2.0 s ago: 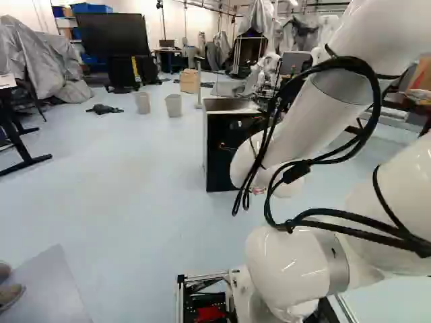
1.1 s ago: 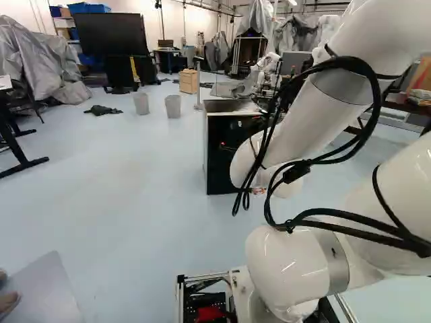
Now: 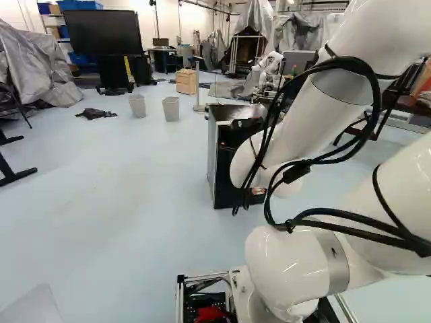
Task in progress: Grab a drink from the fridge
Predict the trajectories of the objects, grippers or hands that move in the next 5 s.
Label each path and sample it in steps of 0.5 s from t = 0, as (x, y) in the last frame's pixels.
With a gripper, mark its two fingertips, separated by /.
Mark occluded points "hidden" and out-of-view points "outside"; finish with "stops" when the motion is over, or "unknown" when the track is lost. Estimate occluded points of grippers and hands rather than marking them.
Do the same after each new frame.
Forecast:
black mini fridge door: (246, 166) (253, 168) (259, 171) stops
robot's right gripper: (223, 145)/(252, 144) (223, 145)/(252, 144) (223, 145)/(252, 144) (223, 145)/(252, 144) (222, 140)/(250, 142) (220, 136)/(248, 141) (219, 133)/(246, 141) (217, 135)/(243, 143) (216, 135)/(240, 144) (221, 137)/(244, 147) (225, 139)/(247, 150)

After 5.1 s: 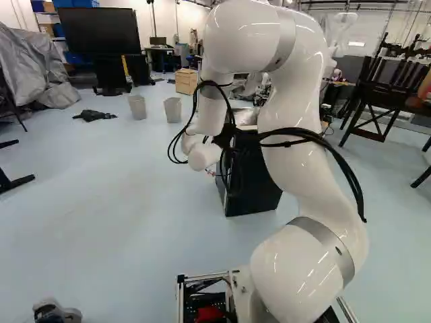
black mini fridge door: (260, 172) (260, 172) (260, 172) (260, 172) (260, 172) (260, 172) (260, 172) (261, 173) (264, 179) (267, 183) (267, 184)
robot's right gripper: (225, 139)/(246, 150) (227, 136)/(248, 148) (231, 136)/(252, 147) (233, 135)/(253, 147) (233, 135)/(253, 147) (233, 133)/(253, 145) (235, 133)/(255, 145) (239, 134)/(259, 146) (242, 138)/(264, 150) (246, 141)/(269, 154) (250, 145)/(274, 158)

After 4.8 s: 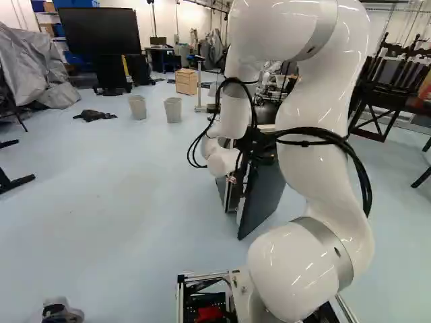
black mini fridge door: (267, 184) (267, 184) (268, 185) (271, 188) (277, 191) (283, 194) (289, 196) (296, 198) (305, 198) (313, 197) (320, 195)
robot's right gripper: (248, 144)/(272, 156) (252, 148)/(277, 161) (258, 151)/(284, 164) (264, 155)/(293, 169) (275, 159)/(305, 174) (287, 164)/(319, 181) (300, 168)/(333, 189) (316, 171)/(349, 195) (333, 173)/(364, 200) (349, 175)/(379, 204) (366, 178)/(394, 208)

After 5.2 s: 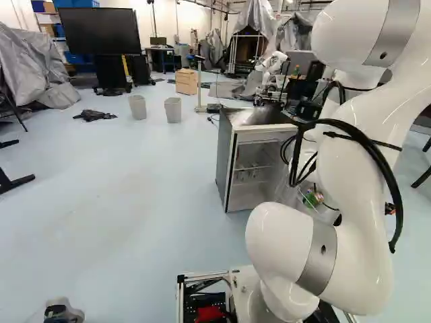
robot's right gripper: (373, 178)/(401, 209) (377, 180)/(405, 212) (358, 176)/(391, 204) (328, 169)/(364, 191) (297, 160)/(330, 175) (277, 161)/(307, 171) (264, 164)/(291, 170) (255, 166)/(279, 169) (248, 168)/(271, 169) (246, 169)/(266, 167) (247, 164)/(266, 162)

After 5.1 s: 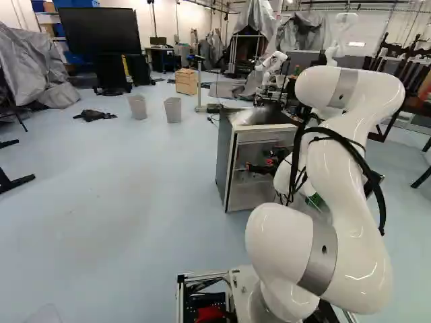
robot's right gripper: (246, 163)/(265, 160) (243, 159)/(261, 155) (240, 157)/(257, 152) (239, 156)/(256, 152) (238, 160)/(255, 155) (237, 164)/(254, 160) (237, 167)/(253, 163) (236, 169)/(252, 165) (236, 168)/(252, 164) stops

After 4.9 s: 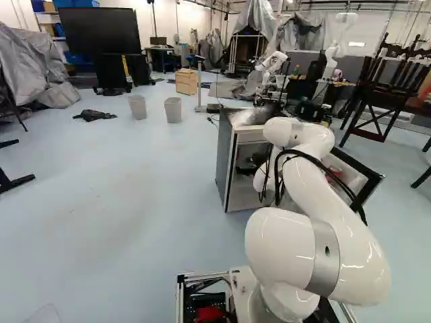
robot's right gripper: (235, 166)/(251, 161) (234, 165)/(250, 160) (235, 163)/(250, 159) (235, 162)/(251, 158) (235, 161)/(250, 156) (234, 160)/(250, 155) (234, 159)/(249, 154) stops

